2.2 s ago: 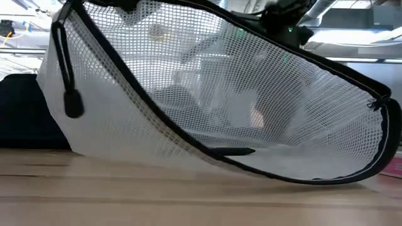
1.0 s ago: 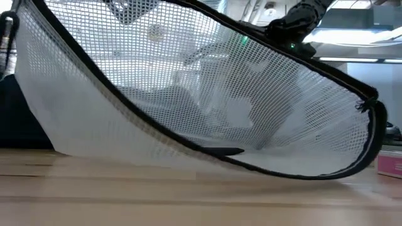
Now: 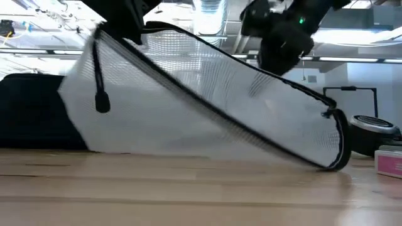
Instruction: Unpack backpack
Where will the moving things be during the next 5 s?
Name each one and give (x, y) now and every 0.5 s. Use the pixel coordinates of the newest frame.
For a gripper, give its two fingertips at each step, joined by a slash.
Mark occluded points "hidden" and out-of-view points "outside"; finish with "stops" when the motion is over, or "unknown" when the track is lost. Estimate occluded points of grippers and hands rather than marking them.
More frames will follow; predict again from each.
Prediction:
white mesh zipper pouch: (195, 104) (226, 104) (258, 97) (264, 99) (271, 101) (254, 105) (239, 105) (215, 104) (193, 101) (169, 95) (129, 85)
black pen: hidden (219, 151) (248, 153) (259, 153) (269, 152) (248, 149) hidden hidden hidden hidden hidden
robot's left gripper: (145, 44)/(145, 44) (138, 43)/(138, 43) (172, 34)/(172, 34) (183, 45)/(183, 45) (201, 47)/(201, 47) (186, 50)/(186, 50) (186, 38)/(186, 38) (190, 38)/(190, 38) (177, 39)/(177, 39) (177, 33)/(177, 33) (164, 19)/(164, 19)
robot's right gripper: (249, 93)/(249, 93) (254, 34)/(254, 34) (257, 54)/(257, 54) (272, 51)/(272, 51) outside (275, 112)/(275, 112) (237, 85)/(237, 85) (232, 138)/(232, 138) (208, 90)/(208, 90) (213, 107)/(213, 107) (207, 122)/(207, 122)

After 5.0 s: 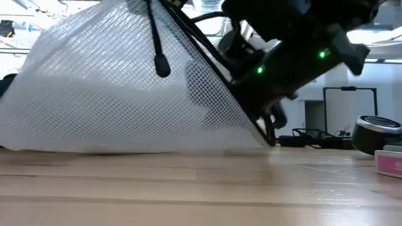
white mesh zipper pouch: (129, 85) (126, 93) (126, 97) (122, 96) (118, 95) (118, 102) (119, 113) (117, 121) (127, 128) (132, 129) (114, 132)
robot's left gripper: (164, 19)/(164, 19) (170, 32)/(169, 32) (167, 41)/(145, 25) (129, 11)/outside (112, 95)/(90, 86) (125, 121)/(116, 121) (129, 164)/(121, 167) (133, 142)/(122, 142) (122, 152)/(111, 154) (118, 154)/(106, 156) (109, 159)/(97, 161)
robot's right gripper: (207, 122)/(207, 122) (173, 129)/(183, 130) (199, 154)/(208, 153) (203, 151)/(212, 149) (201, 133)/(210, 132) (202, 129)/(210, 128) (175, 121)/(185, 123) (178, 135)/(184, 130) (172, 141)/(180, 131) (148, 133)/(154, 124) (159, 167)/(160, 160)

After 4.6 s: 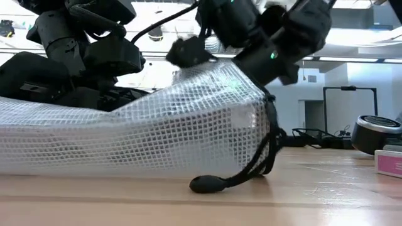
white mesh zipper pouch: (132, 129) (110, 133) (114, 136) (111, 140) (107, 131) (108, 129) (110, 150) (110, 152) (110, 155) (110, 157) (112, 138)
black pen: hidden (148, 161) (158, 167) (151, 168) hidden hidden (307, 135) (343, 140) (347, 154) stops
robot's left gripper: (118, 155)/(106, 157) (108, 159)/(96, 162) (111, 159)/(99, 161) (112, 158)/(100, 160) (112, 158)/(100, 160) (112, 158)/(100, 161) (112, 158)/(100, 161) (115, 156)/(103, 159) (122, 148)/(110, 150) (136, 122)/(123, 124) (107, 142)/(95, 145)
robot's right gripper: (146, 144)/(151, 135) (165, 168)/(165, 160) (194, 126)/(183, 122) (202, 169)/(189, 162) (194, 170)/(194, 170) (229, 108)/(228, 109) (344, 135)/(343, 135) (374, 135)/(376, 133) (357, 89)/(359, 85) (280, 139)/(282, 139) (219, 127)/(219, 127)

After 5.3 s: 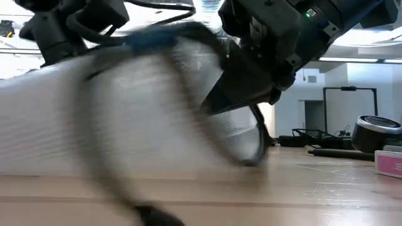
white mesh zipper pouch: (116, 110) (116, 106) (116, 102) (124, 97) (133, 98) (131, 102) (125, 105) (109, 99) (94, 97) (107, 100) (107, 100)
black pen with white logo: hidden hidden (107, 153) (107, 153) (107, 154) (108, 154) (109, 155) (116, 154) (129, 155) hidden hidden
robot's left gripper: (112, 157)/(103, 161) (133, 150)/(125, 153) (132, 151)/(123, 154) (139, 148)/(131, 151) (142, 145)/(134, 147) (139, 147)/(132, 149) (132, 151)/(123, 154) (129, 154)/(121, 157) stops
robot's right gripper: (203, 111)/(203, 111) (190, 103)/(190, 103) (233, 154)/(233, 154) (174, 109)/(174, 109) (184, 134)/(185, 134) (147, 148)/(156, 145) (134, 144)/(146, 141) (150, 163)/(154, 161) (189, 150)/(189, 150) (206, 111)/(206, 111) (149, 133)/(161, 134)

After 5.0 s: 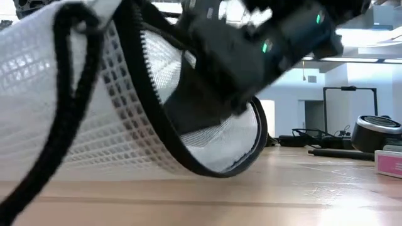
white mesh zipper pouch: (107, 100) (109, 106) (109, 103) (107, 98) (107, 97) (104, 97) (121, 140) (126, 151) (126, 152) (126, 158) (126, 160)
black pen with white logo: hidden hidden hidden (353, 114) (357, 136) (356, 149) stops
robot's left gripper: (130, 154)/(122, 157) (130, 154)/(121, 157) (121, 160)/(112, 163) (120, 160)/(111, 163) (123, 157)/(114, 160) (126, 155)/(117, 158) (140, 136)/(133, 137) (140, 136)/(134, 136) (146, 130)/(142, 128) (164, 109)/(164, 104) (166, 109)/(166, 104)
robot's right gripper: (149, 133)/(161, 134) (170, 168)/(171, 167) (236, 112)/(235, 112) (401, 106)/(399, 106) (394, 127)/(399, 125) (364, 112)/(376, 107) (327, 62)/(329, 64) (349, 77)/(340, 74) (335, 141)/(319, 130) (290, 129)/(277, 117) (297, 132)/(281, 118)

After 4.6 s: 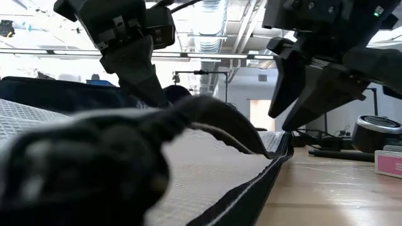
white mesh zipper pouch: (126, 160) (126, 160) (117, 143) (160, 110) (222, 120) (210, 119) (209, 119) (209, 119) (209, 121) (212, 121) (219, 113)
robot's left gripper: (164, 109)/(164, 104) (166, 108)/(166, 104) (167, 109)/(167, 104) (195, 66)/(195, 56) (212, 17)/(211, 1) (223, 58)/(231, 37) (226, 94)/(245, 71) (210, 60)/(230, 46) (228, 122)/(251, 120) (188, 125)/(193, 128) (219, 89)/(219, 89)
robot's right gripper: (284, 127)/(272, 115) (294, 133)/(278, 119) (262, 133)/(253, 122) (258, 104)/(258, 104) (277, 86)/(277, 86) (265, 83)/(265, 83) (265, 83)/(265, 83) (265, 83)/(265, 83) (265, 84)/(265, 84) (268, 83)/(268, 83) (288, 40)/(291, 44)

